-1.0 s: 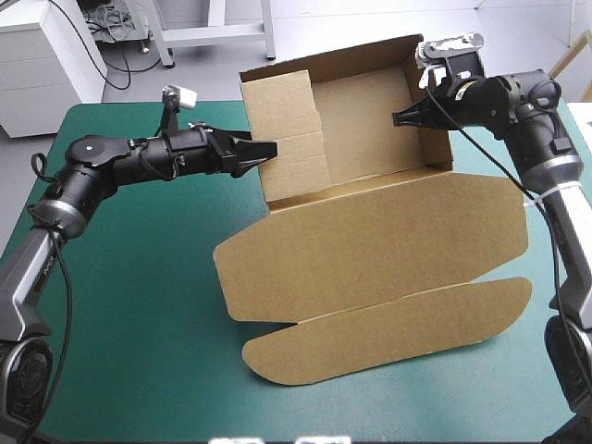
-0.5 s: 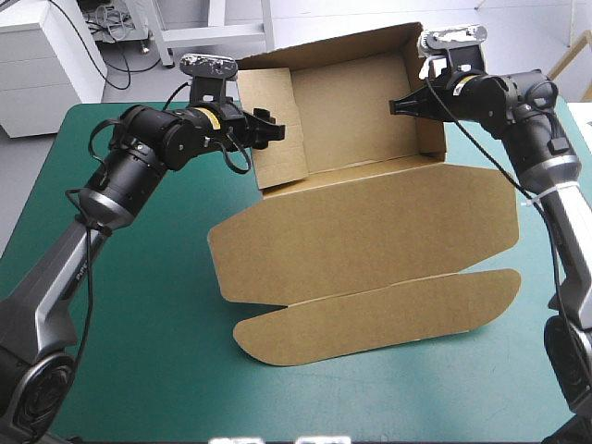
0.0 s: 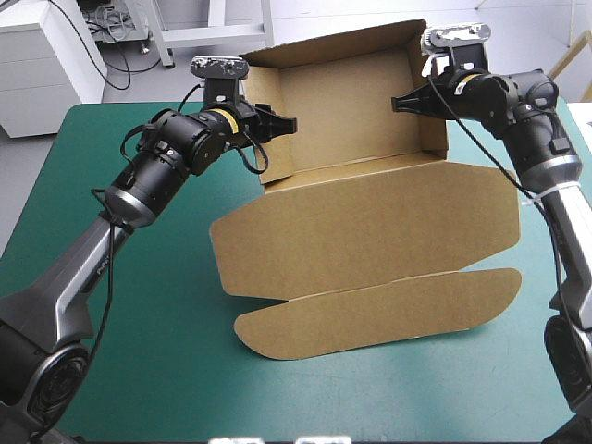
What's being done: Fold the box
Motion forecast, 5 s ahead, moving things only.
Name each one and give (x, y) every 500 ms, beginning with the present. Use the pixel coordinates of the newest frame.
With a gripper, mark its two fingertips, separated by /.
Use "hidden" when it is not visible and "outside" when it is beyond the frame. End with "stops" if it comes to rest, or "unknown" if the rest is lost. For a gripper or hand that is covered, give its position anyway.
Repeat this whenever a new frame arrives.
brown cardboard box with open lid: (362, 201) (358, 203) (351, 232) (344, 262) (339, 287) (339, 287) (339, 287) (340, 287) (349, 290) (376, 282) (458, 246)
left gripper: (265, 129)/(259, 130) (262, 129)/(255, 130) (266, 151)/(259, 152) (270, 175)/(263, 174) (267, 193)/(259, 191) (234, 190)/(222, 186) (201, 188)/(185, 181) (174, 196)/(156, 187) (173, 247)/(159, 239) (172, 287)/(161, 280) (168, 286)/(161, 281)
right gripper: (419, 105)/(426, 104) (421, 108)/(427, 107) (405, 138)/(412, 137) (389, 169)/(397, 168) (377, 192)/(386, 190) (379, 181)/(390, 180) (381, 170)/(394, 170) (384, 163)/(397, 164) (388, 175)/(397, 174) (419, 180)/(425, 178) (537, 167)/(544, 167)

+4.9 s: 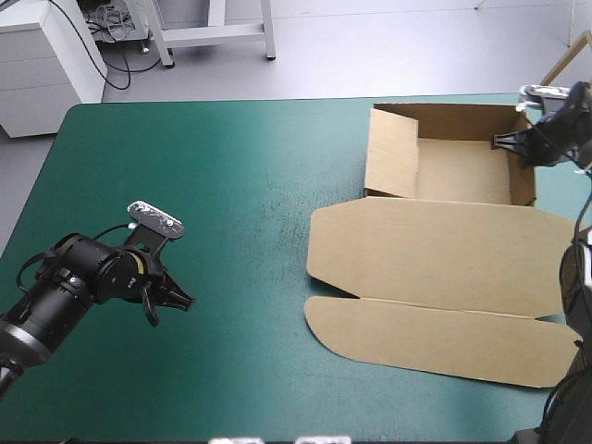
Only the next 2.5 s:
brown cardboard box with open lid: (447, 246) (490, 244) (504, 245) stops
left gripper: (168, 286)/(161, 281) (169, 285)/(161, 281) (170, 283)/(163, 279) (170, 280)/(163, 276) (167, 278)/(159, 273) (153, 298)/(145, 293)
right gripper: (520, 164)/(526, 164) (580, 174)/(587, 175) (581, 175)/(590, 176) outside (561, 126)/(580, 127) (493, 201)/(511, 199)

